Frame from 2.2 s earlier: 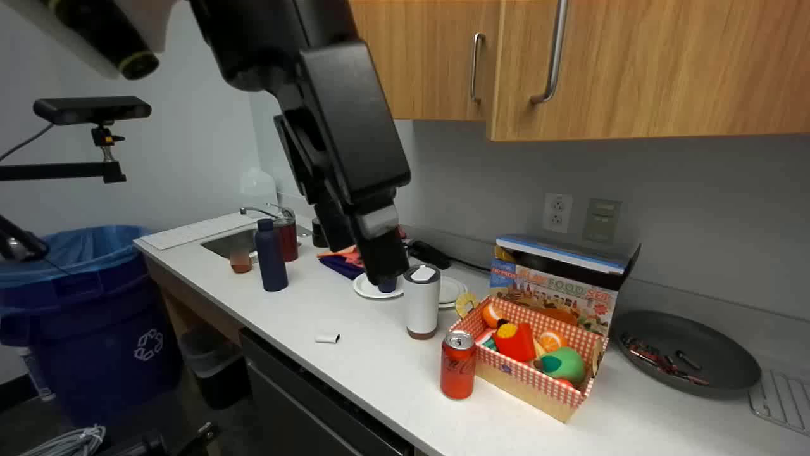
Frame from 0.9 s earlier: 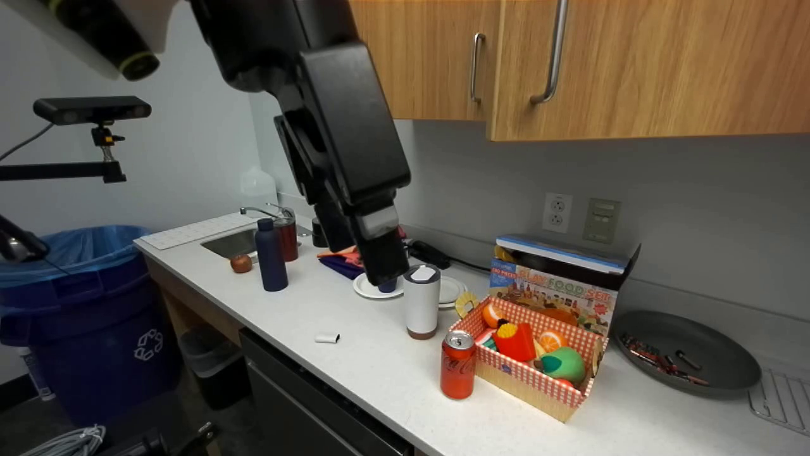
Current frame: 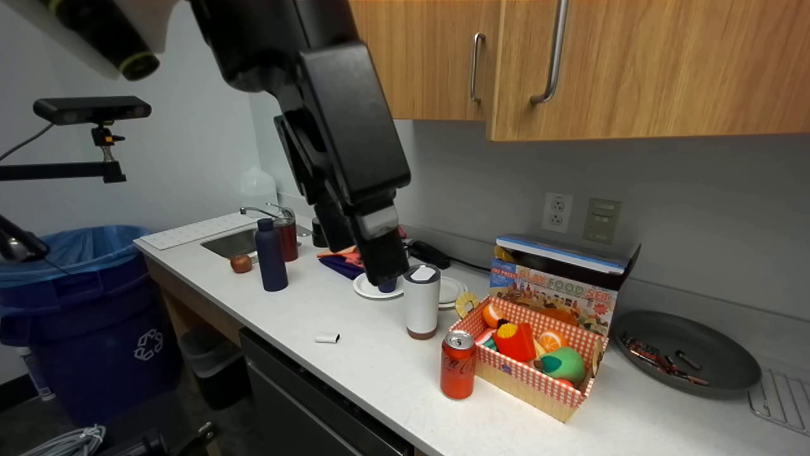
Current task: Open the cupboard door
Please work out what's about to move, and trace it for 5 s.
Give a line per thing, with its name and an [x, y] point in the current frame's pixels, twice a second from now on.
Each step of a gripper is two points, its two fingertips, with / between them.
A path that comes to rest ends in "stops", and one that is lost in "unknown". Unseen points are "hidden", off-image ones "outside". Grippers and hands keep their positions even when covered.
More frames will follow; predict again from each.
black robot gripper: [390, 276]/[342, 247] [390, 276]/[342, 247] [358, 260]/[316, 236] [317, 215]/[280, 196] [309, 148]/[271, 134] [331, 115]/[289, 103] [358, 102]/[318, 90] [411, 86]/[376, 75] [480, 74]/[452, 68] [516, 68]/[492, 65] outside

